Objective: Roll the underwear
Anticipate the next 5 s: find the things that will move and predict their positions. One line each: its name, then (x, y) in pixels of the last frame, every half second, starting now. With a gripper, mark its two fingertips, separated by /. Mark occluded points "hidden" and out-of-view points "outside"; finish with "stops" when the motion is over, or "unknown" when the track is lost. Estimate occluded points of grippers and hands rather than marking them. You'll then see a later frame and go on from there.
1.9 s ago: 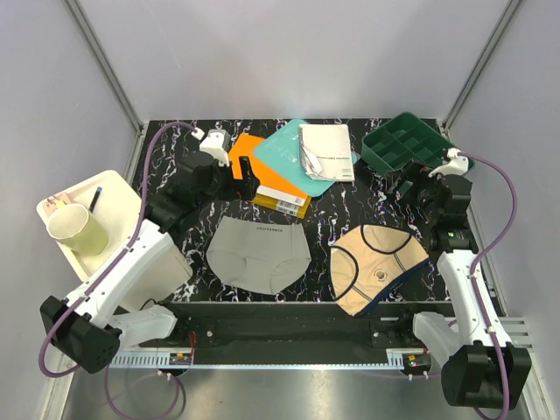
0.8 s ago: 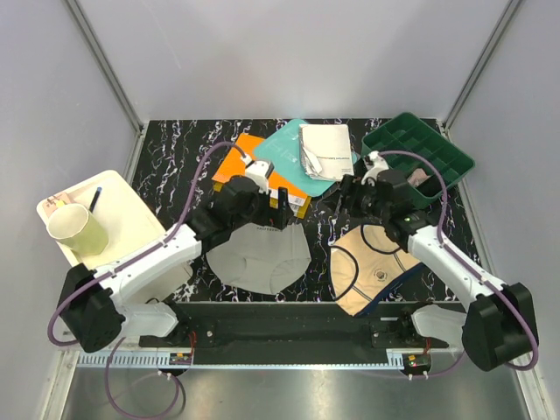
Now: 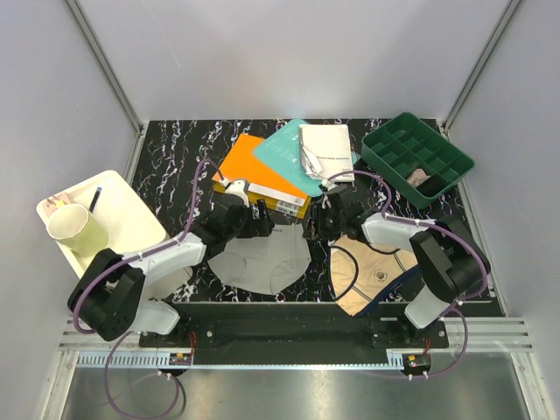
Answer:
grey underwear: (259, 255) (259, 255) (259, 255) (261, 254) (270, 255) (283, 254) (283, 253) (283, 253) (280, 253) (276, 250) (272, 248)
robot's left gripper: (247, 224)/(273, 223) (240, 230)/(265, 227) (239, 229)/(264, 226) (240, 229)/(265, 227) (268, 228)/(293, 230) (308, 241)/(329, 248) (319, 253)/(334, 258) (326, 254)/(329, 255) (327, 251)/(327, 251) (308, 237)/(308, 237) (288, 233)/(288, 233)
robot's right gripper: (304, 236)/(313, 236) (300, 231)/(307, 231) (303, 232)/(303, 232) (310, 232)/(310, 232) (319, 237)/(319, 237) (332, 234)/(332, 234) (333, 234)/(333, 234) (333, 234)/(333, 234) (330, 225)/(330, 225) (314, 213)/(314, 213) (294, 207)/(294, 207)

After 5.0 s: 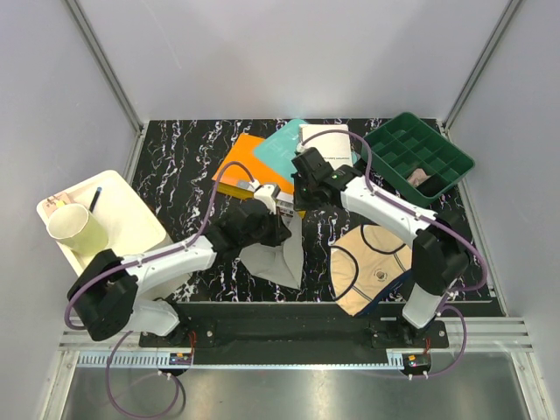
grey underwear: (272, 249) (268, 247) (266, 245) (264, 245) (263, 245) (263, 245) (263, 245) (261, 246) (259, 249) (257, 254) (256, 259)
robot's left gripper: (290, 233)/(290, 233) (277, 229)/(277, 229) (263, 225)/(263, 225) (255, 228)/(255, 228) (247, 234)/(247, 234) (242, 239)/(242, 239) (235, 242)/(245, 242) (241, 223)/(260, 223) (257, 222)/(273, 222) (252, 230)/(266, 227) (243, 238)/(258, 235)
robot's right gripper: (296, 208)/(296, 208) (282, 203)/(282, 203) (274, 201)/(274, 201) (270, 206)/(270, 206) (270, 201)/(270, 201) (269, 202)/(269, 202) (284, 232)/(290, 231) (291, 258)/(301, 258) (288, 265)/(299, 266) (282, 275)/(295, 275) (281, 280)/(295, 280)

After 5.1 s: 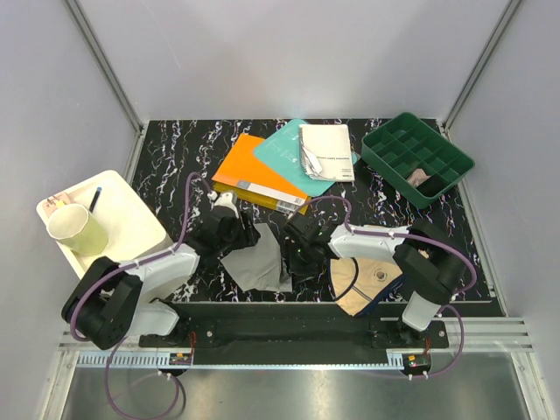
grey underwear: (255, 260) (261, 259) (267, 259) (275, 258) (278, 257) (279, 256) (279, 256) (278, 254) (276, 251) (274, 249) (271, 249)
robot's left gripper: (243, 236)/(259, 234) (248, 233)/(263, 232) (243, 243)/(258, 240) (248, 251)/(263, 248) (248, 274)/(262, 271) (252, 279)/(263, 277) (259, 281)/(261, 281) (254, 270)/(254, 270) (240, 252)/(240, 252) (233, 249)/(233, 249) (229, 243)/(241, 242)
robot's right gripper: (281, 280)/(295, 281) (288, 284)/(290, 284) (305, 264)/(305, 264) (310, 239)/(327, 234) (309, 236)/(329, 232) (308, 236)/(329, 232) (305, 234)/(326, 229) (305, 241)/(326, 237) (306, 245)/(326, 242) (303, 246)/(324, 244) (302, 246)/(323, 245)

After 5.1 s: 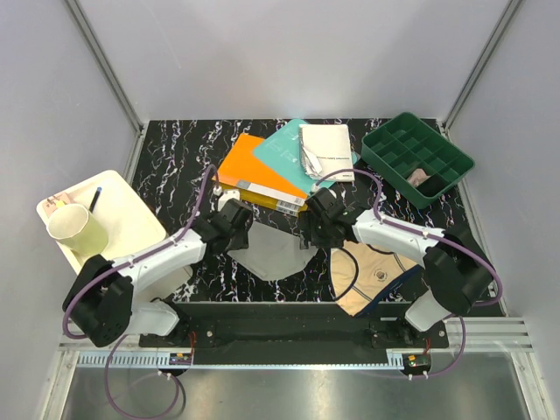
robot's left gripper: (229, 241)/(243, 240) (240, 231)/(253, 231) (240, 238)/(252, 236) (245, 254)/(258, 252) (240, 262)/(252, 260) (245, 269)/(252, 267) (246, 270)/(246, 270) (241, 269)/(241, 269) (237, 269)/(237, 269) stops
robot's right gripper: (302, 247)/(323, 246) (299, 254)/(319, 255) (296, 247)/(315, 250) (306, 232)/(325, 235) (297, 242)/(316, 236) (290, 260)/(307, 252) (289, 261)/(306, 253) (285, 266)/(301, 257) (274, 281)/(287, 267) (266, 284)/(274, 271) (262, 288)/(269, 275)

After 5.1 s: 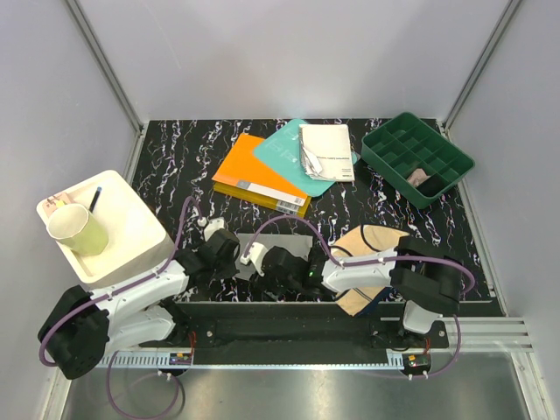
grey underwear: (273, 258) (272, 259) (270, 260) (270, 259) (271, 255) (272, 252) (272, 249) (274, 247) stops
robot's left gripper: (233, 268)/(233, 268) (233, 267)/(233, 267) (227, 267)/(234, 265) (226, 263)/(233, 261) (225, 263)/(232, 261) (226, 263)/(232, 261) (225, 263)/(232, 262) (225, 263)/(231, 262) (225, 263)/(231, 262) (227, 262)/(234, 260) (239, 221)/(248, 221)
robot's right gripper: (263, 288)/(269, 276) (262, 282)/(264, 280) (262, 280)/(262, 280) (264, 279)/(264, 279) (269, 274)/(269, 274) (270, 261)/(270, 261) (269, 251)/(269, 251) (273, 245)/(273, 245) (278, 241)/(278, 241) (277, 237)/(279, 235) (281, 223)/(299, 214)

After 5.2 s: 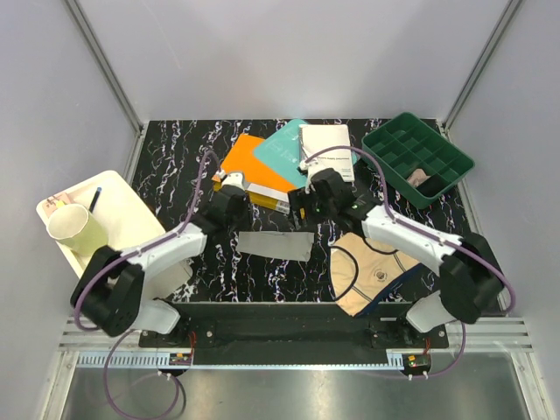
robot's left gripper: (243, 217)/(251, 217) (257, 215)/(265, 215) (259, 222)/(266, 221) (258, 230)/(265, 229) (255, 249)/(260, 248) (251, 257)/(257, 256) (252, 260)/(259, 260) (254, 269)/(260, 268) (255, 275)/(261, 273) stops
robot's right gripper: (290, 220)/(309, 212) (291, 255)/(309, 255) (286, 257)/(303, 260) (286, 256)/(304, 261) (288, 243)/(307, 246) (295, 236)/(315, 238) (294, 248)/(312, 253) (279, 236)/(297, 241) (276, 230)/(294, 234) (284, 237)/(301, 241) (284, 237)/(301, 241)

